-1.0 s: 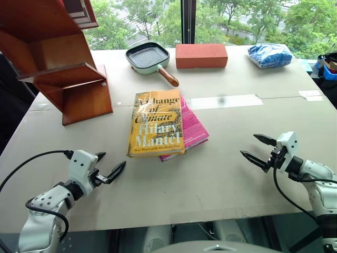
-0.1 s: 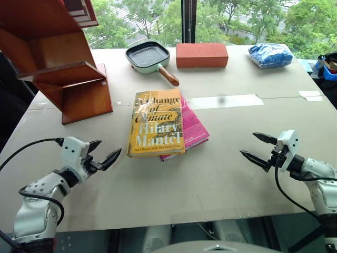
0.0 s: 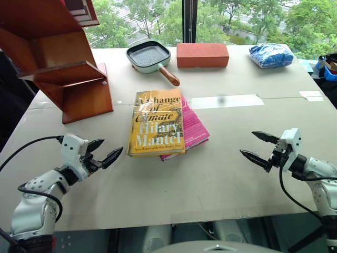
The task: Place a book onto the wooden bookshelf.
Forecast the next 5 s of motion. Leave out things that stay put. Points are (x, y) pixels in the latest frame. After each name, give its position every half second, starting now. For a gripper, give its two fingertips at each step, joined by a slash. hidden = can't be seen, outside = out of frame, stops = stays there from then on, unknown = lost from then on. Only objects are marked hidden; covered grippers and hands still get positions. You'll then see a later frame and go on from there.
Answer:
yellow hardcover book: (156, 123) (159, 122) (162, 121) (150, 110) (116, 84) (83, 58) (66, 48) (63, 52) (66, 47) (65, 52) (71, 53)
left gripper: (105, 140)/(123, 147) (125, 138)/(135, 146) (145, 137)/(146, 144) (138, 122)/(136, 130) (99, 91)/(99, 99) (60, 59)/(61, 68) (42, 46)/(44, 56) (41, 50)/(43, 59) (38, 39)/(39, 52) (113, 96)/(124, 113) (148, 104)/(164, 111)
right gripper: (251, 132)/(240, 150) (245, 125)/(236, 148) (239, 118)/(232, 147) (236, 108)/(230, 138) (234, 88)/(226, 118) (232, 68)/(223, 98) (234, 59)/(221, 85) (235, 60)/(221, 84) (234, 61)/(221, 85) (236, 79)/(223, 102) (239, 101)/(226, 120)

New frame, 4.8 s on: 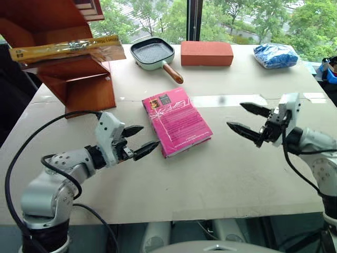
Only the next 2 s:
yellow hardcover book: (68, 53) (75, 54) (75, 52) (66, 51) (68, 51)
left gripper: (144, 127)/(160, 141) (154, 69)/(170, 65) (125, 41)/(123, 53) (103, 42)/(104, 56) (116, 47)/(116, 60)
right gripper: (240, 104)/(226, 123) (238, 98)/(224, 116) (242, 66)/(226, 87) (238, 62)/(225, 85) (237, 64)/(224, 87)

